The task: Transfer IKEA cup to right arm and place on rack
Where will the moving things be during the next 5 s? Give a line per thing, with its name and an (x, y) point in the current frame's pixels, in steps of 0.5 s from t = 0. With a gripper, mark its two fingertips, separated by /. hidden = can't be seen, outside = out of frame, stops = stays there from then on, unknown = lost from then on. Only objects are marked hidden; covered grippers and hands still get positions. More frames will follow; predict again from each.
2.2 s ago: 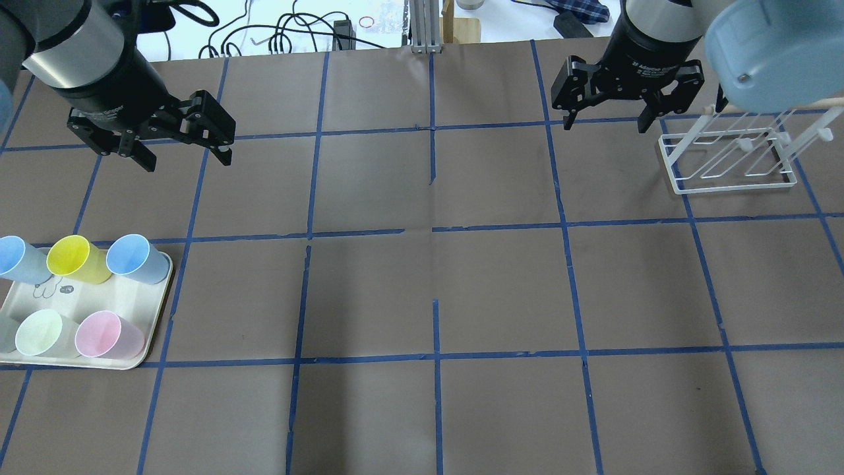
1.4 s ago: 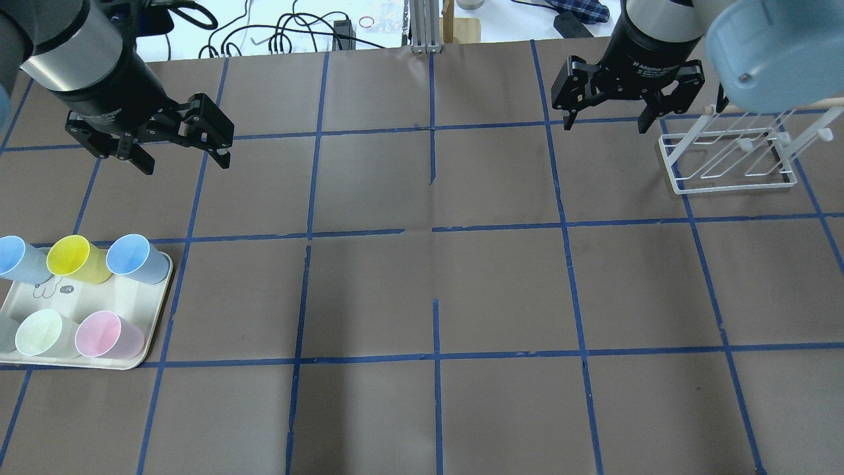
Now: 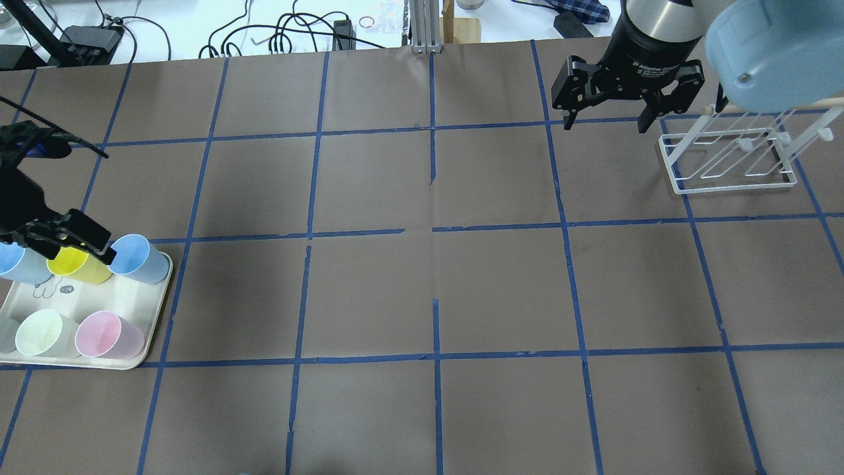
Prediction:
pink plastic cup: (109, 335) (109, 335) (109, 335) (109, 335) (109, 335) (109, 335) (110, 335) (102, 330) (106, 303) (171, 252) (286, 187)
robot's left gripper: (38, 281)/(84, 288) (63, 293)/(99, 313) (76, 295)/(103, 324) (82, 299)/(108, 327) (87, 303)/(110, 327) (90, 309)/(109, 330) (94, 316)/(106, 329) (91, 319)/(92, 320) (67, 296)/(68, 296) (151, 252)/(151, 252) (271, 195)/(271, 194)
robot's right gripper: (570, 123)/(638, 126) (570, 122)/(638, 126) (570, 122)/(638, 126) (570, 122)/(638, 126) (571, 122)/(639, 126) (570, 122)/(638, 126) (570, 122)/(638, 126) (570, 122)/(638, 126) (571, 121)/(639, 125) (569, 121)/(636, 127) (584, 111)/(647, 129)

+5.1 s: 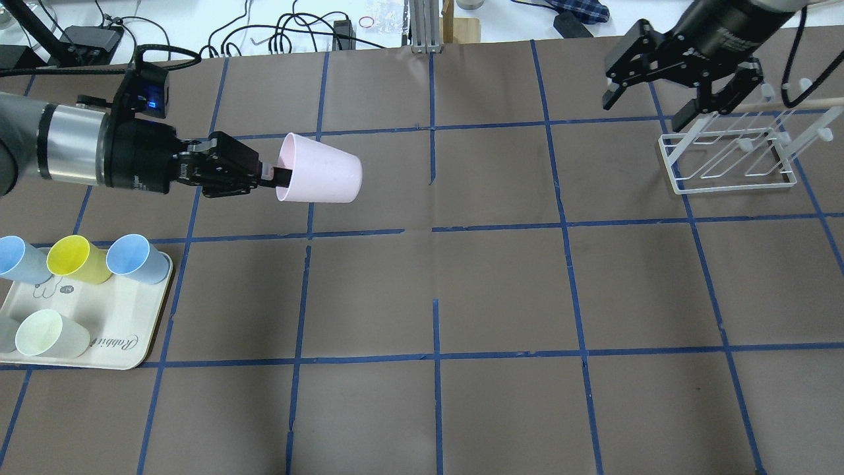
pink plastic cup: (318, 169) (379, 133) (438, 99) (460, 106) (473, 111) (472, 107) (473, 107) (473, 109) (471, 104) (503, 104) (536, 103)
robot's left gripper: (298, 180)/(298, 180) (384, 132)/(383, 131) (429, 123)/(428, 122) (452, 130)/(451, 129) (464, 134)/(464, 133) (464, 132)/(464, 130) (465, 132)/(464, 131) (465, 132)/(464, 131) (466, 137)/(463, 126) (445, 151)/(429, 96) (354, 160)/(347, 104)
robot's right gripper: (605, 104)/(668, 125) (642, 91)/(696, 128) (603, 33)/(633, 106) outside/(604, 86) (547, 8)/(562, 87) (510, 58)/(535, 133) (491, 71)/(520, 145) (477, 76)/(503, 145) (472, 74)/(491, 131) (485, 64)/(504, 121) (539, 66)/(560, 120)

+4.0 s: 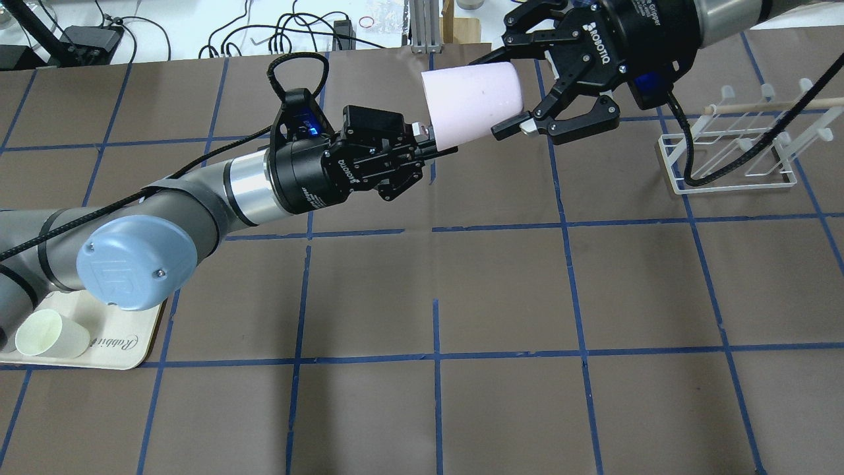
pink plastic cup: (471, 104) (505, 104) (538, 103) (600, 127) (686, 148) (750, 140) (773, 122) (773, 113) (763, 121) (749, 133) (737, 146)
robot's left gripper: (466, 138)/(463, 125) (442, 151)/(424, 94) (349, 161)/(344, 105) (284, 198)/(309, 160) (209, 216)/(258, 202) (191, 192)/(254, 195) (192, 184)/(257, 188) (187, 177)/(253, 181) (178, 172)/(246, 172) (167, 175)/(237, 174) (163, 169)/(234, 168)
robot's right gripper: (472, 74)/(491, 130) (487, 64)/(506, 120) (541, 67)/(563, 121) (596, 105)/(631, 146) (666, 128)/(713, 150) (734, 125)/(782, 133) (764, 110)/(811, 109) (758, 98)/(802, 96) (748, 110)/(790, 108) (736, 119)/(777, 118) (733, 114)/(790, 111)

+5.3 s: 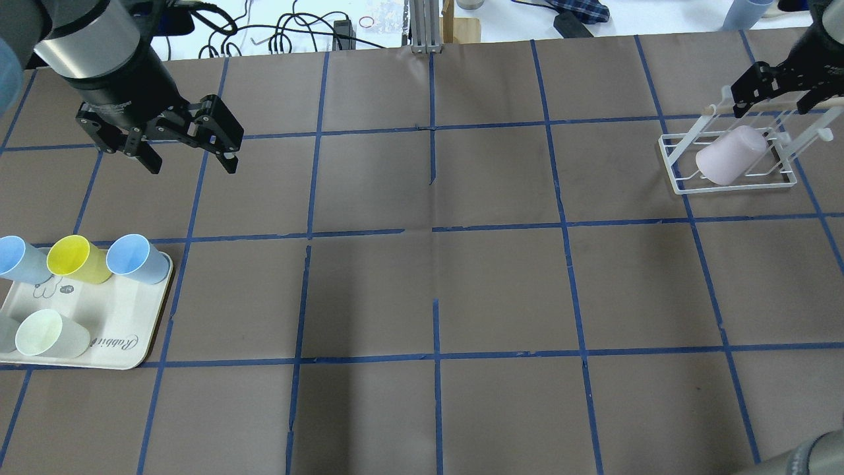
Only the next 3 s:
robot's right gripper: (740, 109)/(800, 106) (750, 113)/(815, 112) (712, 122)/(783, 124) (654, 136)/(727, 139) (613, 140)/(687, 140) (597, 144)/(671, 143) (595, 146)/(670, 144)

